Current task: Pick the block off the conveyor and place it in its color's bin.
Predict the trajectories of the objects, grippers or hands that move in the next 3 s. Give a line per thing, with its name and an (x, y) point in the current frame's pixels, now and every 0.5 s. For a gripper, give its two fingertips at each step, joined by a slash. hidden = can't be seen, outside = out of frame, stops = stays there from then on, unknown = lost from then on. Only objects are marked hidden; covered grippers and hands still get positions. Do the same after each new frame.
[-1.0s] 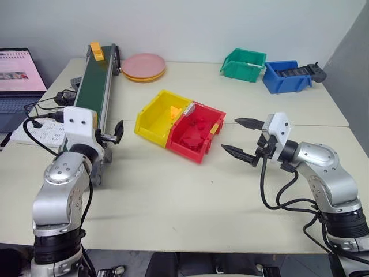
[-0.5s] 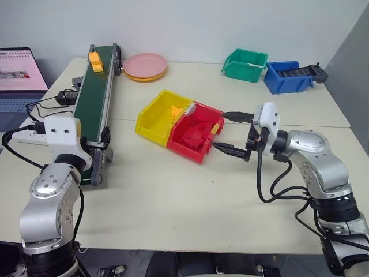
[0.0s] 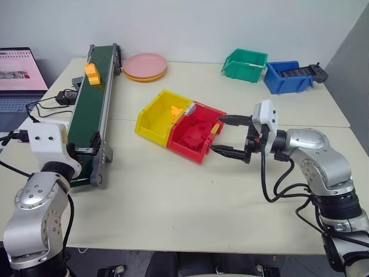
yellow-orange toy block: (92, 74) (89, 89) (82, 107) (78, 128) (77, 137) (145, 99) (159, 118)
left gripper: (60, 132)/(97, 131) (57, 127)/(94, 125) (61, 129)/(96, 126) (65, 133)/(95, 130) (70, 136)/(88, 135) (138, 98)/(156, 102) (148, 98)/(173, 103)
right gripper: (217, 118)/(209, 147) (211, 121)/(205, 150) (206, 123)/(201, 152) (207, 127)/(202, 158) (207, 128)/(202, 159) (221, 119)/(212, 149) (224, 120)/(213, 150)

